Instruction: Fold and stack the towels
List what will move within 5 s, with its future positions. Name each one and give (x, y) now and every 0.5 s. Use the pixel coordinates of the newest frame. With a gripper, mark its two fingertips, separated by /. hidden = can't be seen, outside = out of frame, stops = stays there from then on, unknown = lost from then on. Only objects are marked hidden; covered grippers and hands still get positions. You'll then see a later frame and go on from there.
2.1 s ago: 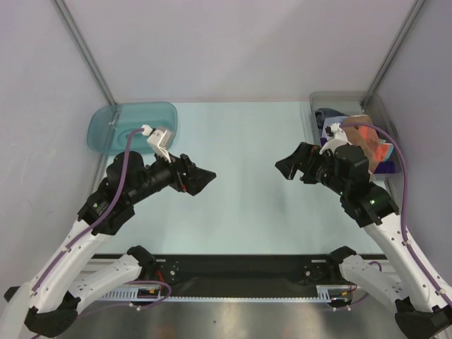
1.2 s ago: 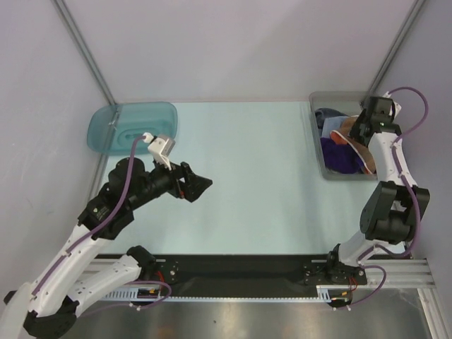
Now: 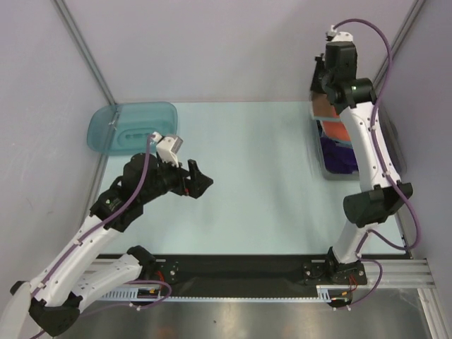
orange and brown bear towel: (333, 117) (248, 192) (247, 193) (247, 194) (247, 194) (247, 194) (247, 194) (247, 195) (247, 194) (246, 193) (231, 183)
robot's left gripper: (190, 173)/(212, 180) (171, 170)/(193, 169) (187, 182)/(205, 179) (208, 153)/(223, 150) (210, 144)/(224, 142) (215, 144)/(229, 143) (216, 145)/(230, 145) (232, 145)/(239, 149) (237, 151)/(241, 155) (235, 152)/(235, 152) (211, 143)/(211, 143)
robot's right gripper: (318, 83)/(318, 83) (250, 225)/(253, 224) (253, 157)/(262, 156) (258, 160)/(266, 159) (253, 157)/(256, 156) (268, 156)/(275, 155) (257, 166)/(257, 166) (255, 163)/(255, 163) (258, 164)/(258, 164) (256, 163)/(258, 162) (254, 167)/(259, 167)

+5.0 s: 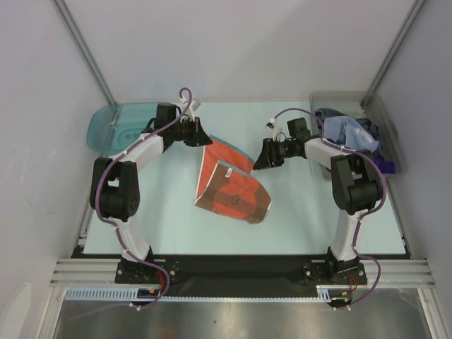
orange and brown bear towel: (231, 183) (232, 186) (232, 186) (232, 187) (232, 187) (232, 187) (237, 184) (249, 184) (255, 178) (250, 161) (247, 158)
robot's left gripper: (212, 142)/(212, 142) (208, 151)/(208, 151) (207, 150)/(207, 150) (208, 151)/(208, 151) (207, 155)/(207, 155) (207, 156)/(207, 156) (208, 138)/(208, 138) (215, 152)/(215, 152) (220, 144)/(220, 144) (221, 99)/(221, 99) (221, 104)/(221, 104)
robot's right gripper: (254, 168)/(258, 168) (248, 162)/(256, 163) (250, 159)/(258, 160) (249, 161)/(254, 161) (248, 163)/(256, 164) (253, 164)/(253, 164) (269, 140)/(269, 140) (298, 145)/(298, 145) (298, 136)/(298, 136) (284, 103)/(284, 103) (279, 105)/(279, 105)

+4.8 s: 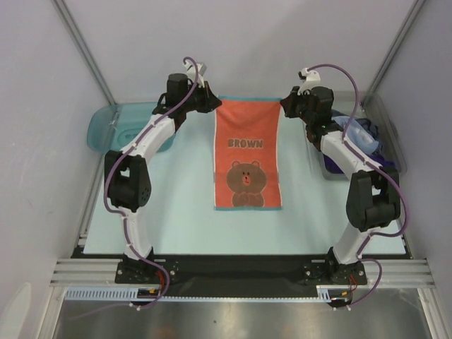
orange and brown bear towel: (247, 153) (247, 168) (247, 178) stops
robot's left gripper: (221, 102)/(221, 102) (219, 133)/(219, 133) (222, 161)/(222, 161) (220, 175)/(222, 175) (215, 190)/(223, 191) (210, 193)/(221, 193) (212, 200)/(222, 199) (216, 201)/(216, 201) (218, 201)/(218, 201) (216, 203)/(217, 203) (215, 204)/(220, 204)
robot's right gripper: (282, 101)/(282, 101) (279, 130)/(279, 130) (279, 159)/(279, 159) (280, 178)/(280, 178) (282, 196)/(286, 196) (281, 196)/(286, 197) (279, 201)/(283, 202) (280, 202)/(280, 202) stops

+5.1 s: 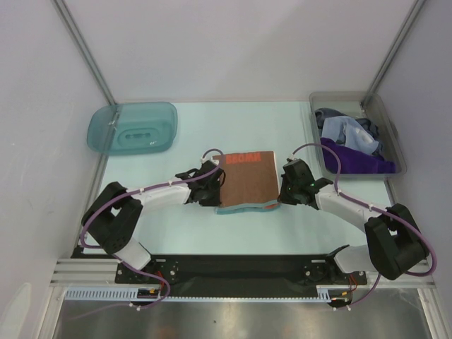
robot's left gripper: (218, 204)/(218, 204) (218, 203)/(221, 203) (218, 203)/(223, 203) (220, 204)/(220, 204) (214, 204)/(222, 205) (212, 203)/(223, 204) (217, 207)/(218, 207) (217, 205)/(217, 205) (216, 203)/(216, 203) (217, 199)/(217, 199) (214, 216)/(214, 216)
robot's right gripper: (279, 199)/(279, 200) (278, 200)/(279, 200) (277, 200)/(279, 200) (277, 199)/(279, 199) (277, 199)/(279, 199) (278, 199)/(278, 199) (280, 200)/(280, 200) (279, 196)/(279, 196) (280, 196)/(280, 196) (281, 192)/(281, 192) (286, 206)/(286, 206)

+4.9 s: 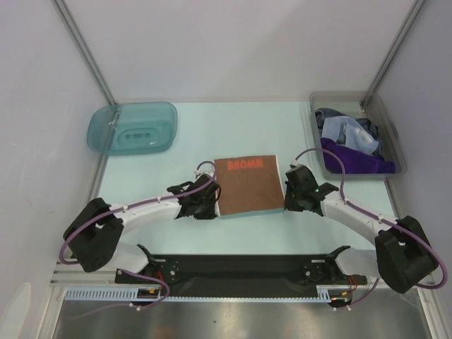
robot's left gripper: (214, 216)/(214, 216) (213, 212)/(219, 212) (218, 215)/(222, 215) (217, 212)/(217, 212) (215, 214)/(216, 214) (221, 181)/(228, 182) (218, 165)/(222, 165) (217, 158)/(226, 159) (209, 146)/(220, 150) (214, 154)/(221, 158) (218, 153)/(218, 153)
robot's right gripper: (286, 206)/(286, 206) (285, 206)/(285, 206) (285, 207)/(285, 207) (284, 207)/(284, 207) (284, 213)/(284, 213) (276, 183)/(280, 184) (270, 163)/(273, 164) (268, 160)/(274, 160) (271, 152)/(278, 151) (277, 156)/(278, 156) (278, 154)/(278, 154)

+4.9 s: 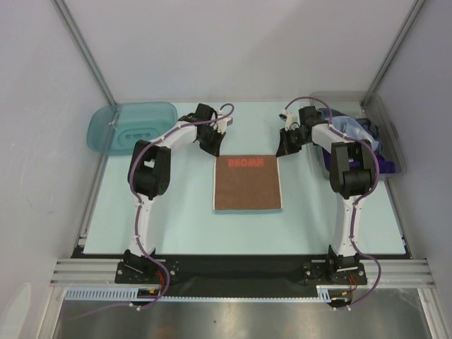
orange and brown bear towel: (247, 184) (247, 181) (248, 186) (248, 190) (248, 192) stops
robot's left gripper: (218, 156)/(218, 156) (217, 147)/(217, 147) (217, 173)/(217, 173) (215, 184)/(215, 184) (216, 197)/(216, 197) (205, 191)/(218, 197) (210, 197)/(220, 200) (215, 181)/(228, 183) (203, 186)/(216, 187) (216, 179)/(226, 180) (208, 178)/(222, 179)
robot's right gripper: (278, 155)/(278, 155) (281, 147)/(281, 147) (286, 168)/(286, 168) (285, 189)/(285, 189) (286, 200)/(286, 200) (281, 196)/(285, 196) (282, 194)/(285, 194) (275, 182)/(275, 182) (274, 185)/(275, 185) (274, 199)/(275, 199) (276, 207)/(276, 207)

